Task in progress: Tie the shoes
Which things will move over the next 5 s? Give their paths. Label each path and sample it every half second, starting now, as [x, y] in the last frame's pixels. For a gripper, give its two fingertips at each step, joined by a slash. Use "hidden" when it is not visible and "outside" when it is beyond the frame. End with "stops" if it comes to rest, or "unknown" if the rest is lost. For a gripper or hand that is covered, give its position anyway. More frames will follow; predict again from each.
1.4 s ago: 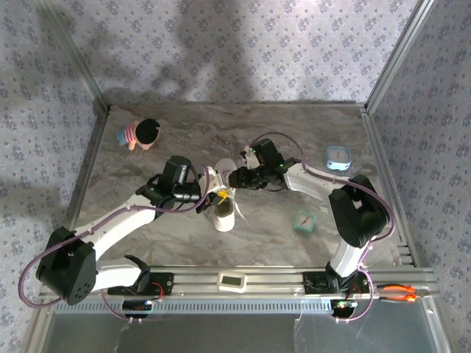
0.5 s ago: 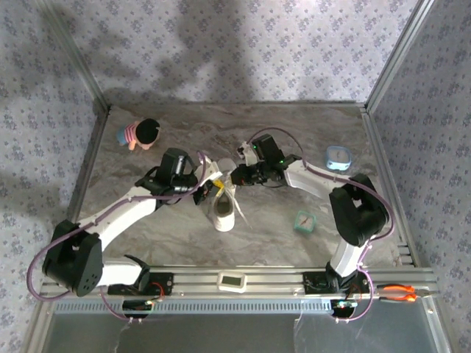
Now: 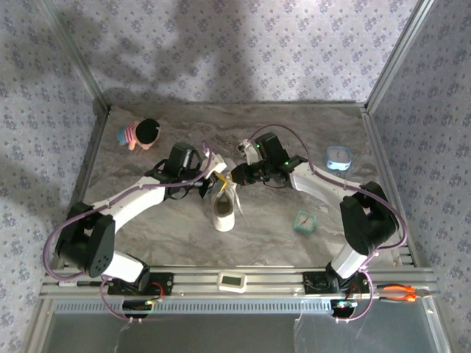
robot's left gripper: [226, 183]/[226, 183] [227, 179]/[227, 179] [219, 176]/[223, 182] [222, 189]/[224, 198] [222, 190]/[223, 197] [220, 193]/[220, 194] [220, 190]/[221, 195] [222, 191]/[224, 198] [223, 193]/[223, 193] [220, 184]/[220, 184] [222, 184]/[222, 184]

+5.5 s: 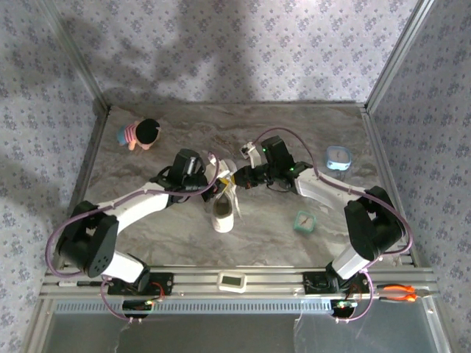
robot's left gripper: [227, 184]/[227, 184] [228, 182]/[228, 182] [228, 183]/[228, 183] [228, 183]/[228, 183] [228, 183]/[228, 183] [228, 183]/[228, 183] [220, 178]/[226, 187] [189, 178]/[197, 187] [190, 189]/[197, 195] [194, 185]/[202, 188] [197, 191]/[205, 193]
robot's right gripper: [232, 179]/[232, 179] [226, 183]/[228, 182] [227, 186]/[232, 185] [233, 179]/[240, 178] [238, 181]/[244, 182] [229, 181]/[234, 182] [231, 180]/[231, 180] [229, 178]/[229, 178] stops

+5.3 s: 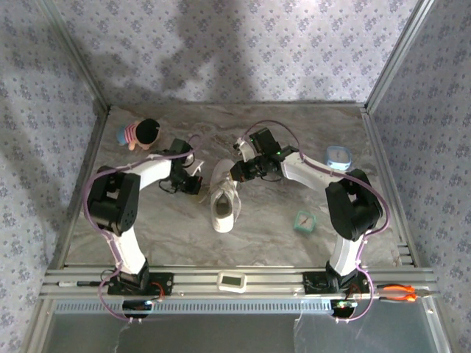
robot's left gripper: [197, 192]/[197, 192] [196, 176]/[196, 176] [208, 188]/[208, 188] [221, 200]/[221, 200] [242, 200]/[242, 200] [251, 201]/[251, 201] [254, 202]/[254, 202] [246, 189]/[255, 197] [198, 175]/[209, 186] [190, 180]/[196, 194] [196, 178]/[199, 191]
robot's right gripper: [231, 176]/[231, 176] [233, 175]/[233, 175] [228, 166]/[228, 166] [219, 163]/[219, 163] [210, 164]/[210, 164] [203, 163]/[203, 163] [198, 167]/[198, 167] [203, 154]/[211, 151] [246, 171]/[256, 167] [240, 210]/[249, 198] [237, 205]/[243, 194]

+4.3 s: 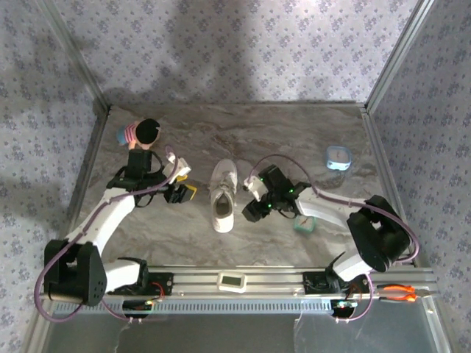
robot's left gripper: [187, 178]/[195, 190] [192, 178]/[197, 191] [202, 178]/[204, 192] [209, 177]/[209, 192] [210, 183]/[210, 183] [205, 174]/[205, 174] [200, 174]/[200, 174] [195, 177]/[195, 177] [192, 182]/[192, 182] [193, 184]/[193, 184] [195, 177]/[195, 177]
robot's right gripper: [245, 212]/[255, 202] [236, 205]/[244, 193] [237, 204]/[241, 196] [237, 202]/[240, 197] [245, 193]/[245, 193] [253, 193]/[253, 192] [257, 188]/[257, 188] [261, 191]/[261, 191] [265, 195]/[265, 195] [259, 196]/[266, 190] [224, 170]/[234, 162]

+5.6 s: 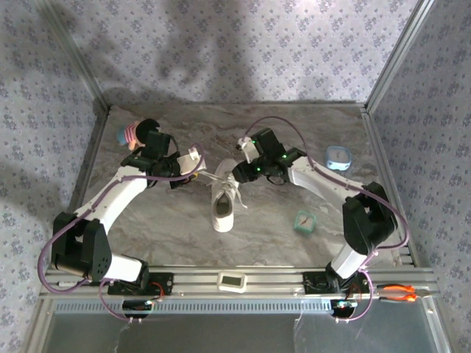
robot's left gripper: [196, 173]/[196, 173] [196, 173]/[196, 173] [196, 174]/[196, 174] [194, 172]/[194, 172] [194, 172]/[194, 172] [196, 173]/[196, 173] [197, 175]/[197, 175] [197, 176]/[197, 176] [198, 172]/[198, 172] [190, 161]/[195, 171] [212, 178]/[214, 185]
robot's right gripper: [235, 174]/[243, 170] [244, 207]/[255, 201] [252, 200]/[252, 200] [261, 192]/[261, 192] [251, 189]/[260, 182] [232, 176]/[240, 168] [234, 189]/[239, 178] [240, 191]/[241, 187] [241, 194]/[244, 186] [243, 186]/[243, 186] [244, 187]/[244, 187]

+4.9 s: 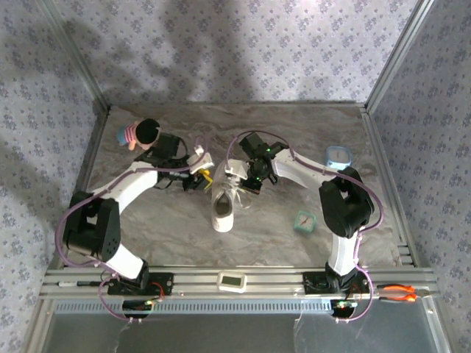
robot's left gripper: [208, 174]/[210, 181] [214, 181]/[216, 188] [219, 183]/[219, 185] [210, 182]/[210, 182] [207, 187]/[207, 187] [208, 179]/[210, 187] [213, 188]/[214, 196] [216, 191]/[216, 192] [207, 185]/[207, 185] stops
robot's right gripper: [244, 187]/[244, 187] [244, 187]/[244, 187] [243, 187]/[243, 187] [252, 187]/[252, 187] [255, 187]/[255, 187] [254, 188]/[254, 188] [254, 188]/[254, 188] [254, 188]/[254, 188] [254, 183]/[254, 183] stops

